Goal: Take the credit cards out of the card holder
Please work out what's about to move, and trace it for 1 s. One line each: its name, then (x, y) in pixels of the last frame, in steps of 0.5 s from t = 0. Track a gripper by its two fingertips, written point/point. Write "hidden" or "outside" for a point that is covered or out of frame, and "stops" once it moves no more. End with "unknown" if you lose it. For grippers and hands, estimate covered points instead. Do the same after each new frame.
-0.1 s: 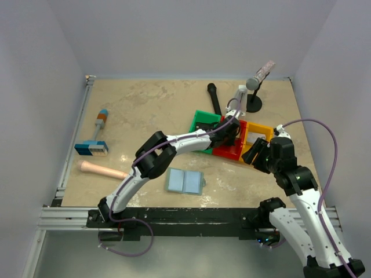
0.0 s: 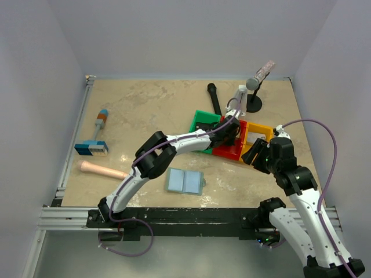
robot's left gripper: (234, 140)/(234, 140) (231, 136)/(234, 137) (171, 144)/(189, 144)

